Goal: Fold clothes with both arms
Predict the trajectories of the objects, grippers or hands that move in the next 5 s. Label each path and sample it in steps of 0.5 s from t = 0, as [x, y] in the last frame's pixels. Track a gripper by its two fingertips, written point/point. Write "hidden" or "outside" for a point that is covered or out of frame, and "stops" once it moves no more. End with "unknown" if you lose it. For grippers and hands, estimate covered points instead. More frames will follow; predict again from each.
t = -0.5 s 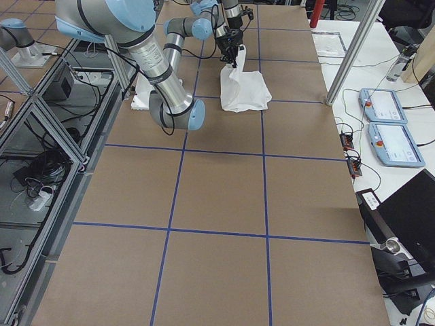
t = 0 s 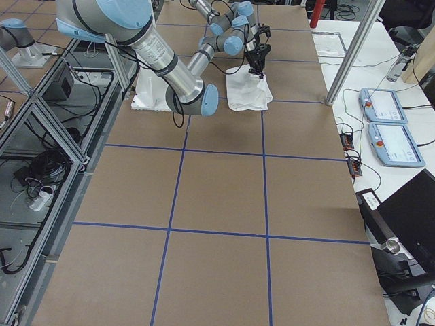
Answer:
robot's left gripper: [259, 63]/[259, 64] [262, 70]/[263, 71] [268, 60]/[268, 66] [271, 53]/[270, 60] [271, 52]/[270, 59] [270, 53]/[269, 60] [260, 66]/[260, 73] [265, 74]/[266, 82] [276, 68]/[279, 77] [279, 64]/[281, 72] [273, 42]/[272, 50]
robot's right gripper: [262, 78]/[262, 79] [265, 86]/[264, 86] [266, 82]/[263, 88] [258, 84]/[253, 93] [267, 97]/[263, 105] [287, 110]/[283, 117] [289, 102]/[286, 110] [288, 101]/[285, 109] [287, 103]/[284, 111] [283, 102]/[281, 111] [278, 103]/[278, 114]

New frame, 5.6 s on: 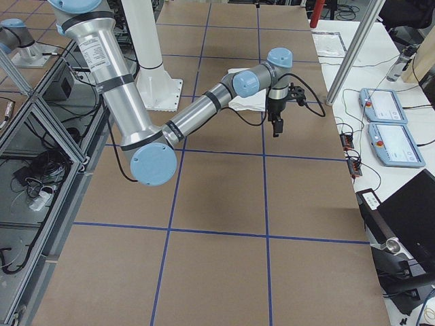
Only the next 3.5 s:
robot's left gripper: [263, 3]/[258, 10] outside outside outside stops
robot's right gripper: [270, 122]/[275, 136] [247, 172]/[254, 191] [215, 208]/[218, 232] stops

